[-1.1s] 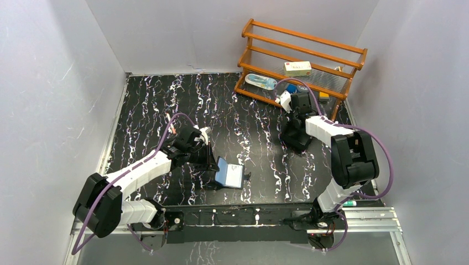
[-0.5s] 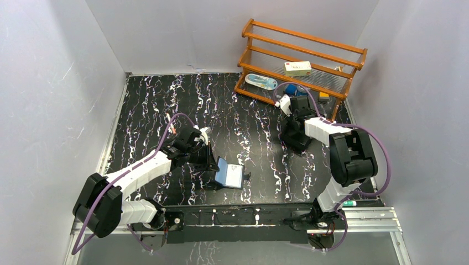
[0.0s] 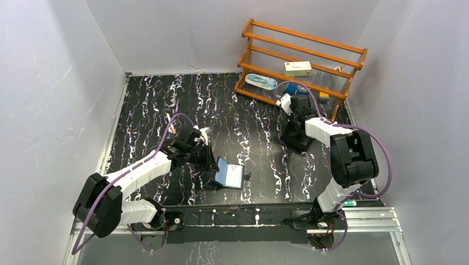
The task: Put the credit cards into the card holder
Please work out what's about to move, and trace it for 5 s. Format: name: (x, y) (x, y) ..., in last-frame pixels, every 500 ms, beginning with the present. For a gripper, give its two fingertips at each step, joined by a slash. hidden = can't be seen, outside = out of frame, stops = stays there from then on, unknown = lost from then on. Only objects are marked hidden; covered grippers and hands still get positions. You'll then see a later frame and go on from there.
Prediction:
orange credit card: hidden hidden hidden hidden (264, 122) (245, 149) (230, 163) (229, 172) (233, 172) (231, 174) (230, 174)
robot's left gripper: (219, 170)/(219, 170) (219, 170)/(219, 170) (218, 170)/(218, 170) (219, 169)/(219, 169) (221, 170)/(221, 170) (215, 175)/(215, 175) stops
robot's right gripper: (306, 122)/(309, 118) (307, 123)/(308, 122) (307, 121)/(308, 120) (301, 116)/(301, 116) (274, 117)/(274, 117) (246, 151)/(246, 151) (233, 163)/(233, 163) (234, 172)/(234, 172) (238, 172)/(238, 172) (235, 174)/(235, 174) (234, 174)/(234, 174)

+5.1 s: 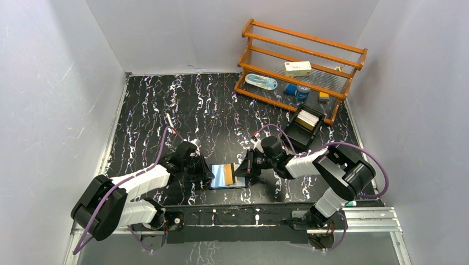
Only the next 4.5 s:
robot's left gripper: (213, 177)/(213, 177) (213, 177)/(213, 177) (213, 178)/(213, 177) (213, 178)/(214, 178) (213, 180)/(216, 178) (212, 180)/(213, 180) (211, 175)/(213, 174) (212, 168)/(216, 167) stops
robot's right gripper: (234, 174)/(234, 174) (233, 175)/(234, 176) (234, 173)/(237, 173) (227, 177)/(230, 177) (223, 176)/(228, 176) (231, 159)/(241, 158) (275, 121)/(287, 117) (298, 124)/(308, 116) (301, 126)/(309, 118) (297, 134)/(304, 126)

